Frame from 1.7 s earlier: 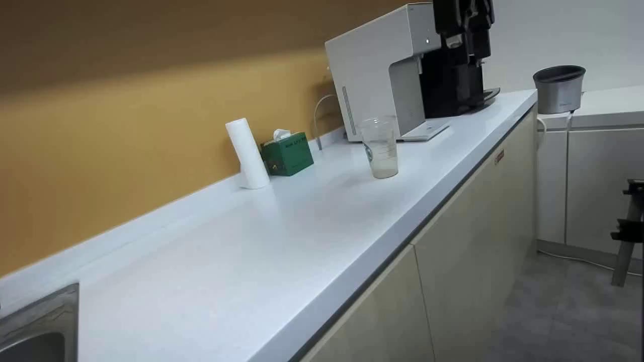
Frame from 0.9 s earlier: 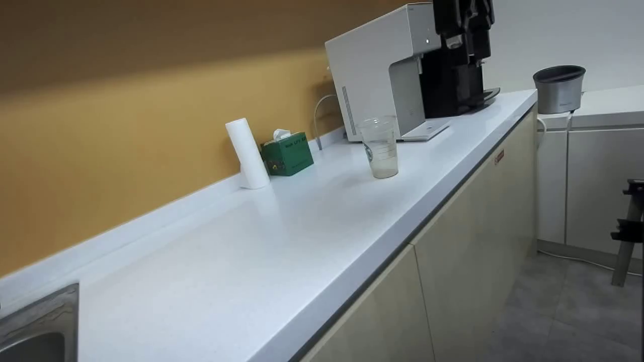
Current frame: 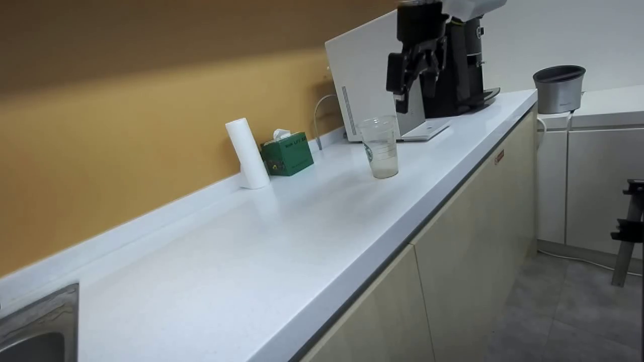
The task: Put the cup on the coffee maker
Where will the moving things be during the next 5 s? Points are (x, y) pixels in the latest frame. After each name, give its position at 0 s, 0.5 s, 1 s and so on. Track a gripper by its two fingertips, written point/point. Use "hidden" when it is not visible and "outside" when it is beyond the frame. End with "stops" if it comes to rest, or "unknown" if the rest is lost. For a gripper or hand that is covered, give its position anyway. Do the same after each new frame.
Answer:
clear plastic cup: (380, 147) (380, 147) (380, 147) (380, 147) (380, 147) (380, 147) (377, 147) (369, 145) (368, 130) (380, 115) (394, 115)
gripper: (426, 96)/(403, 111) (426, 108)/(402, 124) (408, 110)/(379, 121) (414, 106)/(382, 117) (411, 127)/(378, 141) (407, 144)/(374, 156) (394, 150)/(363, 160) (382, 147)/(353, 158) (375, 134)/(358, 141) (383, 114)/(373, 118) (402, 118)/(394, 123)

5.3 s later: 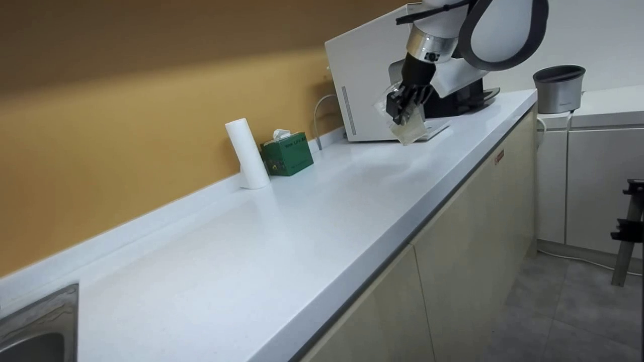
clear plastic cup: (401, 116) (403, 114) (428, 95) (440, 88) (432, 88) (433, 88) (431, 77) (429, 86) (429, 91) stops
gripper: (404, 119)/(396, 124) (406, 118)/(398, 122) (432, 95)/(423, 99) (445, 89)/(436, 92) (436, 90)/(427, 94) (437, 88)/(428, 92) (434, 79)/(425, 82) (430, 86)/(421, 90) (436, 99)/(427, 103) (436, 99)/(427, 103) (430, 96)/(421, 100)

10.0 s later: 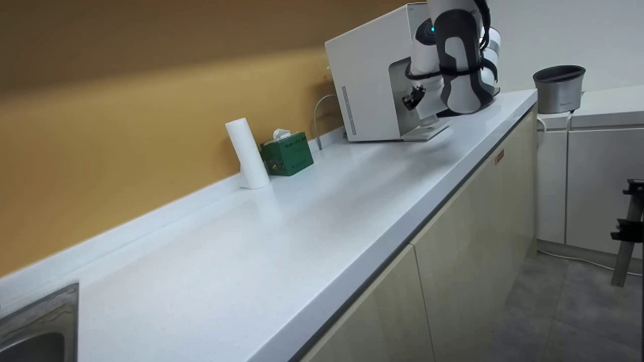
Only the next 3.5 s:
gripper: (427, 107)/(418, 111) (431, 106)/(415, 114) (439, 106)/(414, 118) (446, 119)/(422, 134) (463, 117)/(439, 134) (468, 91)/(444, 109) (475, 58)/(449, 73) (479, 65)/(455, 78)

